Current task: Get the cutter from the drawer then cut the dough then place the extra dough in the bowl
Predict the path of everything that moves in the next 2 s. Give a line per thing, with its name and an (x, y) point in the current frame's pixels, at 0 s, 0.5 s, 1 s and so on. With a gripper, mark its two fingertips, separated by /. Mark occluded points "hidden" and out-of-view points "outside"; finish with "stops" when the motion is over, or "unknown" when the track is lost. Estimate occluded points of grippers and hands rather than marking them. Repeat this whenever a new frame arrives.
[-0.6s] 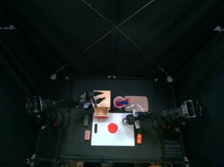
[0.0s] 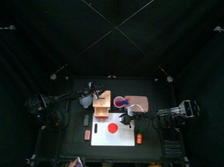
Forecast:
right gripper: (120, 122)/(119, 117) (112, 124)/(111, 121) (106, 125)/(105, 123) (103, 123)/(102, 122) (102, 120)/(101, 119)

